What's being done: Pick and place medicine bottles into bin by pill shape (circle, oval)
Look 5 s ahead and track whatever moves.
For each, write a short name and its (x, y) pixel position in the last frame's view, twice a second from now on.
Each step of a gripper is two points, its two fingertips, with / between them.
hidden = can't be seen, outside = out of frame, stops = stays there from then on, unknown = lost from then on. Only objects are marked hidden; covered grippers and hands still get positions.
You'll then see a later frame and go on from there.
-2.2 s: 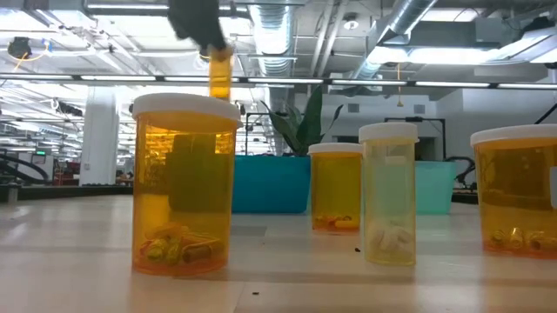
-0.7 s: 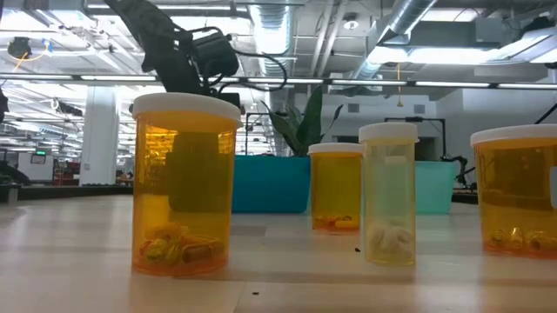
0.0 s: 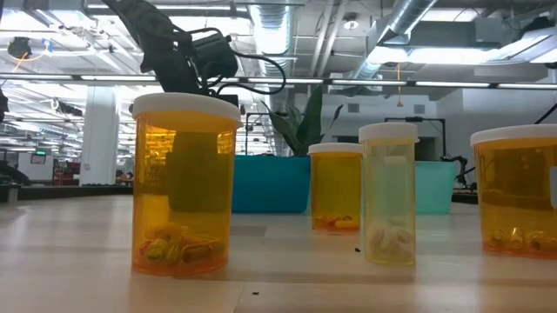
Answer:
medium amber pill bottle: (336, 189) (336, 189) (336, 189) (336, 189) (336, 189) (336, 189) (336, 189) (331, 189) (327, 188) (329, 188) (343, 139)
robot's left gripper: (217, 170)/(222, 171) (223, 160)/(231, 160) (274, 83)/(282, 71) (315, 58)/(320, 38) (369, 76)/(363, 46) (370, 92)/(374, 70) (362, 113)/(376, 92) (342, 181)/(358, 183) (351, 165)/(368, 162) (340, 169)/(352, 169) (351, 129)/(364, 125)

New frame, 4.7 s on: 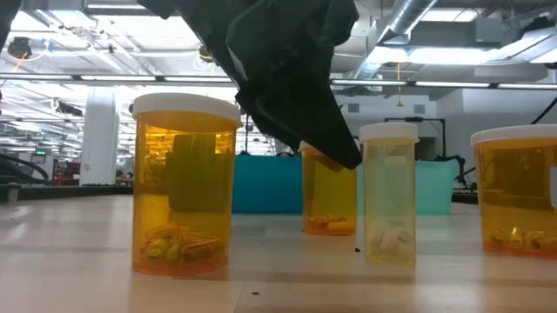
medium amber pill bottle: (330, 188) (352, 107) (362, 107) (370, 135) (368, 152) (366, 163) (366, 165) (366, 164) (366, 164) hidden hidden
robot's left gripper: (341, 170)/(352, 168) (358, 99)/(374, 92) (358, 95)/(374, 92) (373, 121)/(388, 120) (365, 148)/(381, 149) (360, 159)/(377, 160) (354, 156)/(375, 153) (350, 156)/(371, 153) (354, 152)/(375, 151) (381, 149)/(400, 148) (387, 162)/(403, 165)

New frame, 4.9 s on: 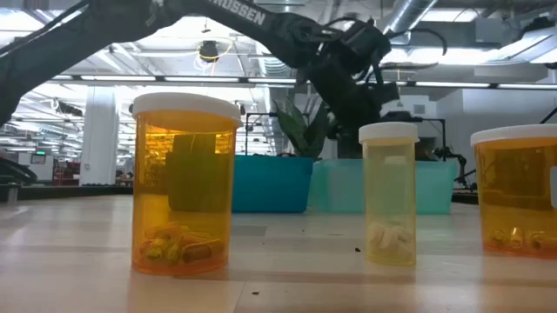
large amber pill bottle: (184, 184) (184, 184) (184, 184) (184, 184) (184, 184) (184, 184) (184, 184) (184, 184) (184, 184) (184, 184) (195, 173)
robot's left gripper: (382, 158)/(397, 162) (380, 172)/(395, 178) (379, 171)/(393, 177) (376, 171)/(392, 178) (377, 162)/(396, 172) (387, 91)/(410, 90) (351, 2)/outside outside (223, 105)/(250, 71) (228, 131)/(253, 113) (209, 169)/(224, 167)

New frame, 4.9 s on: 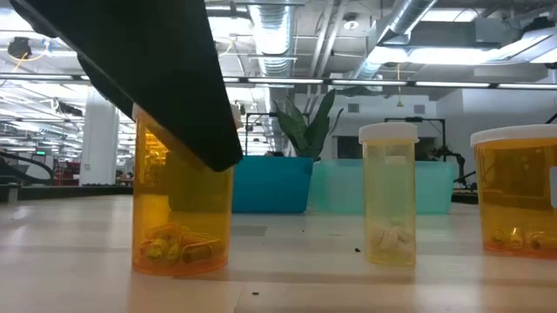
large amber pill bottle: (184, 184) (243, 128) (301, 71) (347, 61) (360, 129) (352, 146) (343, 163) (336, 177) stops
robot's left gripper: (210, 167)/(228, 165) (207, 170)/(214, 167) (313, 66)/(338, 46) (358, 46)/(377, 38) (354, 120)/(373, 117) (332, 164)/(351, 164) (329, 166)/(348, 166) (328, 168)/(346, 168) stops

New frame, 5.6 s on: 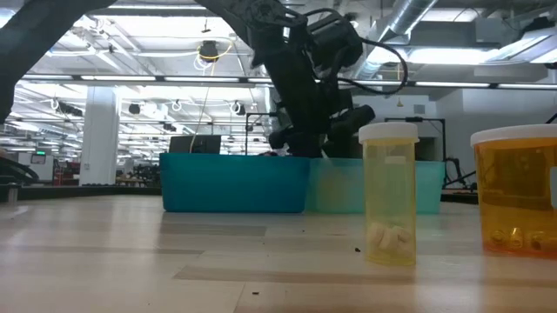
robot's left gripper: (328, 178)/(346, 178) (324, 179)/(341, 180) (321, 179)/(345, 181) (320, 182)/(349, 181) (326, 174)/(354, 172) (328, 139)/(355, 135) (371, 60)/(404, 37) (397, 121)/(443, 108) (387, 149)/(423, 145) (391, 157)/(419, 156) (391, 166)/(416, 167)

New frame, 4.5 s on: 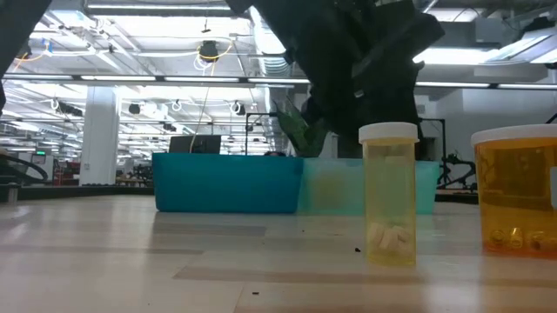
small pale green pill bottle: (396, 190) (396, 190) (396, 190) (385, 122) (286, 69) (216, 121) (213, 156) hidden hidden hidden hidden
robot's left gripper: (391, 157)/(419, 156) (391, 166)/(416, 167) (393, 167)/(410, 167) (401, 124)/(417, 119) (280, 39)/(289, 36) (210, 124)/(218, 125) (217, 154)/(223, 156) (217, 164)/(223, 166) (210, 165)/(216, 168) (204, 170)/(211, 173) (207, 169)/(217, 172)

